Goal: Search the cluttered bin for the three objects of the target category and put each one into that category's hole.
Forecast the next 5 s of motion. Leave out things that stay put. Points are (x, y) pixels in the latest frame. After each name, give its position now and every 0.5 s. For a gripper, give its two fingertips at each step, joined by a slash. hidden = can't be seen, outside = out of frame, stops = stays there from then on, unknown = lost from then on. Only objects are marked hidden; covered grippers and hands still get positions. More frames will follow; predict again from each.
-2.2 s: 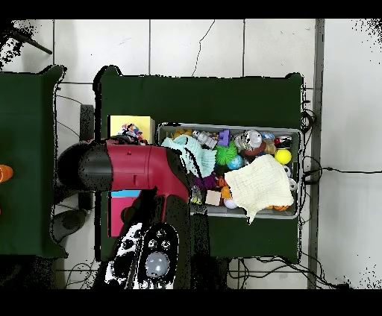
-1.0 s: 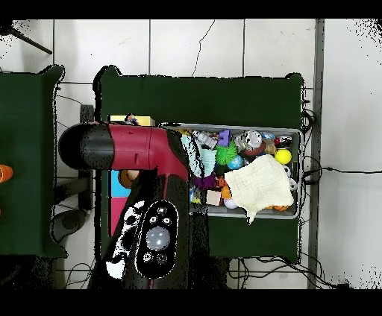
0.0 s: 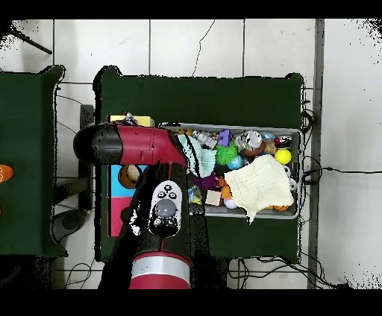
multicolored patterned cloth: (130, 124) (130, 124) (129, 127) (129, 133) (129, 137) (128, 137) (128, 137) (128, 137) (128, 137) (128, 140) hidden
three-hole sorting box: (131, 176) (131, 176) (131, 176) (131, 176) (131, 176) (130, 176) (130, 176) (130, 176) (130, 176) (130, 179) (130, 184)
gripper: (134, 127)/(134, 127) (133, 128)/(133, 128) (134, 131)/(134, 131) (132, 140)/(132, 140) (131, 133)/(131, 133) (130, 131)/(138, 133) (130, 131)/(139, 133) (129, 132)/(138, 134) (126, 134)/(136, 136) (125, 137)/(136, 140) (127, 144)/(139, 147)

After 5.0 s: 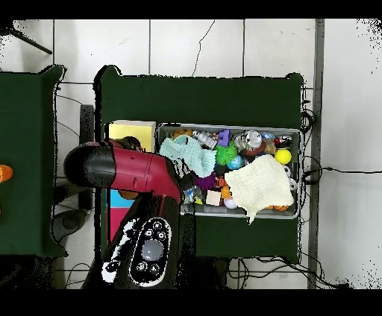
three-hole sorting box: (130, 184) (130, 185) (130, 184) (130, 176) stops
gripper: (127, 144)/(139, 147) (126, 147)/(138, 150) (126, 145)/(138, 148) (128, 146)/(128, 146) (123, 150)/(123, 150) (133, 157)/(133, 157) (165, 157)/(179, 160) (186, 159)/(200, 163) (198, 163)/(211, 167) (206, 169)/(219, 173) (203, 170)/(216, 173)

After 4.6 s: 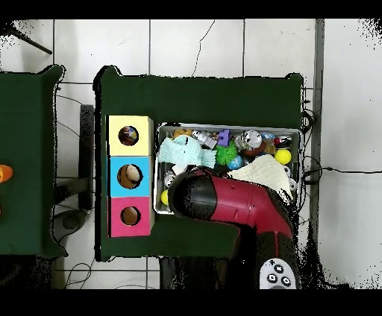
gripper: (205, 169)/(218, 173) (200, 169)/(213, 172) (197, 159)/(210, 161) (207, 134)/(220, 137) (215, 123)/(228, 125) (210, 127)/(222, 128) (201, 130)/(213, 131) (201, 124)/(213, 125) (209, 113)/(221, 115) (210, 114)/(223, 116) (207, 125)/(219, 126)

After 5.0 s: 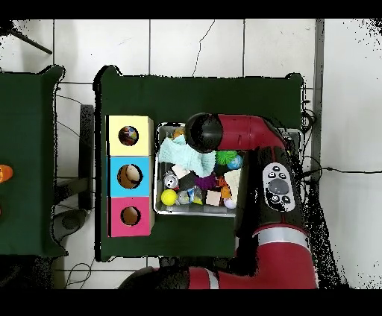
gripper: (207, 125)/(219, 126) (209, 133)/(220, 134) (211, 133)/(222, 134) (210, 130)/(221, 131) (210, 130)/(221, 131) (209, 130)/(218, 130) (213, 131)/(213, 131) (215, 131)/(225, 131) (216, 132)/(227, 132) (219, 131)/(230, 132) (219, 132)/(230, 133)

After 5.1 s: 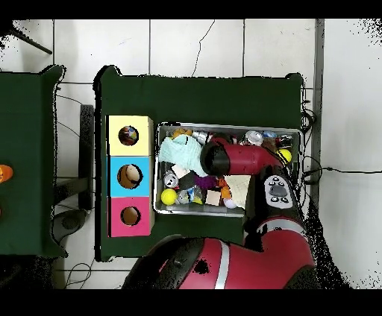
floral patterned cloth: hidden hidden hidden hidden hidden hidden hidden (209, 159) (212, 161) (215, 168) (212, 175)
silver toy figure: (204, 138) (195, 140) (194, 141) (195, 141) (195, 141) (195, 141) (196, 141) (196, 142) (202, 142) stops
gripper: (219, 132)/(230, 133) (208, 140)/(219, 141) (208, 145)/(218, 147) (209, 145)/(219, 147) (208, 143)/(218, 145) (212, 144)/(213, 144) (214, 145)/(214, 145) (214, 152)/(214, 152) (216, 159)/(216, 159) (216, 167)/(216, 167) (211, 172)/(211, 172)

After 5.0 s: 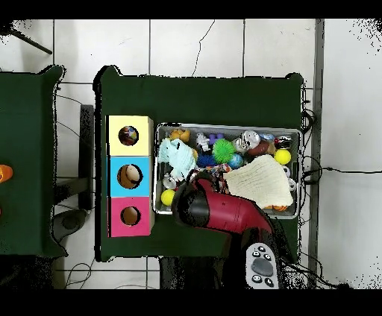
floral patterned cloth: (212, 175) (205, 182) (197, 187) (193, 182) (184, 169) (164, 156) (154, 149) (153, 147) (150, 139) (144, 130) (143, 127)
gripper: (211, 171)/(211, 171) (204, 181)/(204, 181) (196, 184)/(196, 184) (192, 179)/(192, 179) (183, 166)/(183, 166) (161, 154)/(161, 154) (148, 148)/(148, 148) (149, 148)/(149, 148) (148, 141)/(148, 141) (136, 128)/(136, 128) (137, 127)/(137, 127)

